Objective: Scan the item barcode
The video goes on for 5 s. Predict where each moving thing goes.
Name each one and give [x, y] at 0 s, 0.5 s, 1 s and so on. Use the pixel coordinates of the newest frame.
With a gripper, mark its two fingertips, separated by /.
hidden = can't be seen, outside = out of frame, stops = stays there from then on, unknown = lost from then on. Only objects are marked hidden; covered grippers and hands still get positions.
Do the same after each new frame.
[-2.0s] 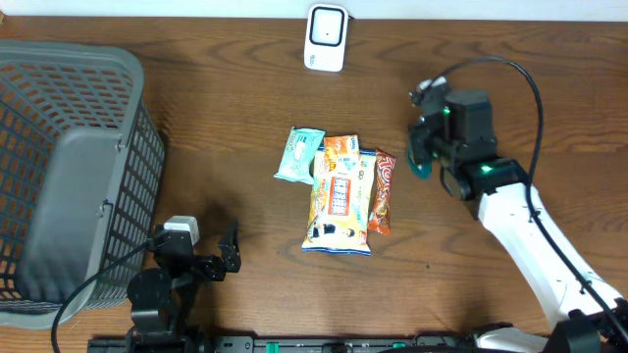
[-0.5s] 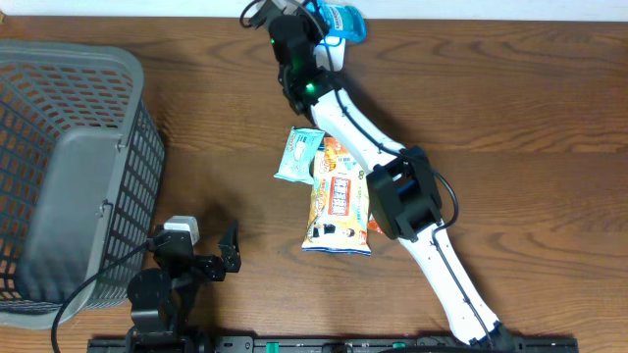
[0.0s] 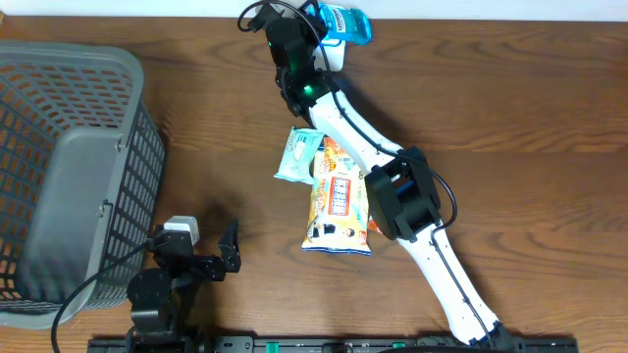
blue mouthwash bottle: [343, 24] [384, 30] [505, 57] [548, 81] [591, 105] [623, 124] [614, 119] stops
robot's right gripper: [309, 9]/[314, 2] [361, 10]/[367, 3] [482, 17]/[493, 12] [555, 55]/[568, 54] outside outside outside outside [438, 35]/[473, 49] [332, 133]/[346, 134] [345, 138]/[369, 141]

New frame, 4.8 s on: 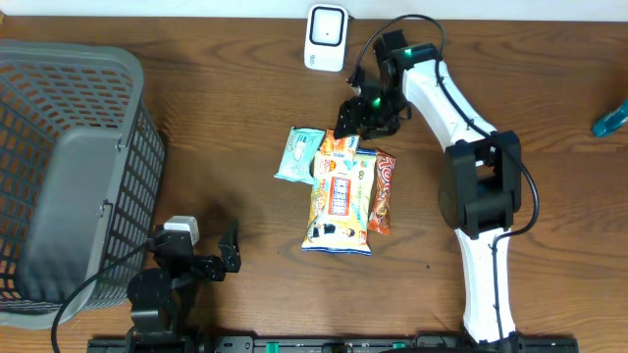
small orange packet: [339, 150] [337, 149] [339, 143] [339, 97] [335, 14] [335, 18] [338, 21] hidden hidden [598, 170] [598, 172]
robot's right gripper: [338, 135]/[362, 137] [343, 134]/[360, 137] [343, 148]/[343, 148] [360, 68]/[360, 68] [346, 4]/[346, 4] [345, 17]/[345, 17] [347, 20]/[347, 20] [370, 35]/[370, 35] [521, 78]/[521, 78] [594, 134]/[617, 144] [510, 64]/[562, 80]

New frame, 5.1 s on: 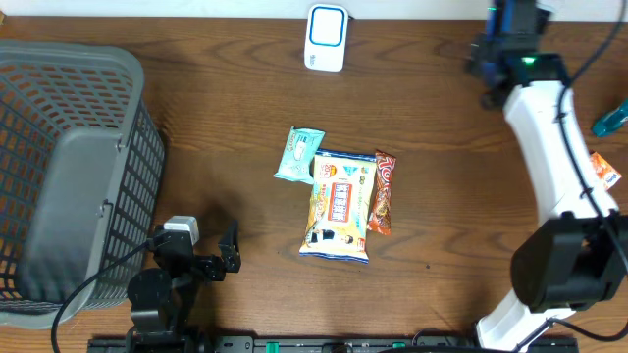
light teal wipes pack: [299, 155] [299, 155] [299, 155] [300, 155] [304, 157] [314, 170] [323, 179] [311, 152] [306, 142] [309, 145] [329, 153]
large yellow snack bag: [339, 206] [339, 206] [339, 206] [339, 206] [340, 206] [340, 207] [341, 207] [341, 207] [341, 207] [341, 207] [346, 217]
red candy bar: [382, 192] [382, 192] [382, 192] [383, 193] [384, 194] [386, 195] [387, 195] [387, 195] [387, 195] [387, 195] [400, 202]
robot's right gripper: [478, 50]/[530, 65] [325, 144]/[371, 136] [281, 143]/[320, 134] [287, 159]/[316, 158] [298, 156]/[302, 157] [307, 162]/[308, 163] [320, 186]/[321, 188] [328, 141]/[349, 166] [316, 124]/[338, 139] [322, 139]/[322, 139] [363, 148]/[363, 148]

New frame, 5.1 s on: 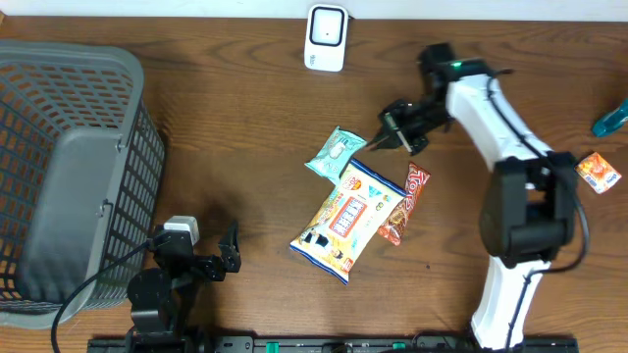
light teal wipes pack: [336, 155] [336, 155] [336, 155] [336, 155] [336, 155] [335, 159] [334, 167] [369, 167] [359, 169] [345, 80] [335, 23]
red candy bar: [404, 204] [404, 204] [404, 204] [404, 204] [404, 204] [404, 204] [404, 204] [420, 222] stops
robot's right gripper: [370, 148]/[370, 148] [346, 139]/[372, 153] [361, 145]/[398, 163] [353, 130]/[390, 150] [350, 126]/[380, 142] [342, 139]/[366, 152] [346, 159]/[346, 159] [379, 173]/[379, 173] [367, 165]/[367, 165] [363, 49]/[363, 49] outside

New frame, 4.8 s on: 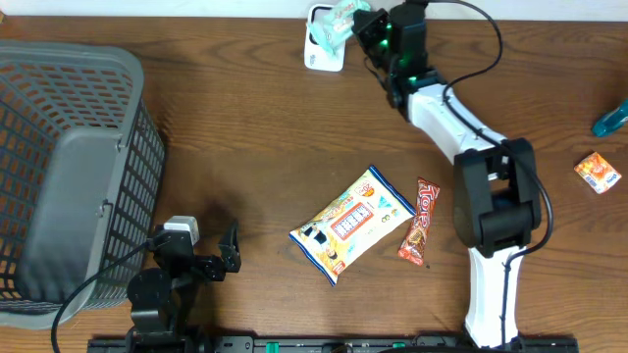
light teal wipes pack: [337, 24] [334, 22] [332, 20] [332, 23] [374, 44] [444, 76] [570, 155] stops
robot's right gripper: [360, 12]/[360, 12] [355, 14]/[355, 14] [352, 7]/[352, 7] [351, 20]/[351, 20] outside [484, 56]/[484, 56] [575, 101]/[608, 135] [485, 111]/[532, 144] [400, 199]/[432, 208] [407, 221]/[431, 232] [430, 218]/[430, 218]

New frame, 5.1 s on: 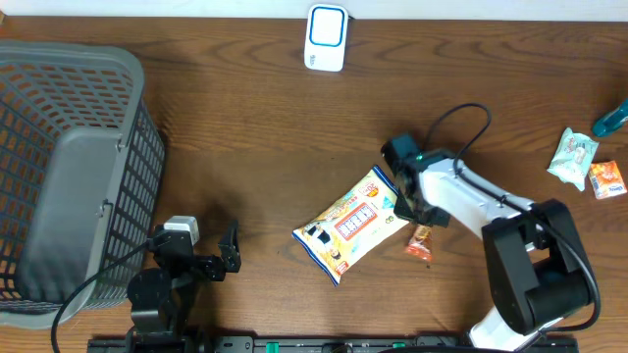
large yellow snack bag: [355, 225] [334, 226] stops
red candy bar: [424, 219] [367, 198] [359, 187] [370, 220] [381, 231] [382, 234] [387, 245] [351, 222] [334, 200] [336, 149] [332, 73]
robot's right gripper: [425, 217]/[425, 217] [364, 196]/[364, 196] [357, 186]/[357, 186] [355, 229]/[371, 219] [371, 215]/[413, 210] [376, 236]/[395, 240] [394, 254]/[394, 254] [348, 230]/[348, 230] [336, 217]/[336, 217] [330, 167]/[330, 167] [329, 74]/[329, 74]

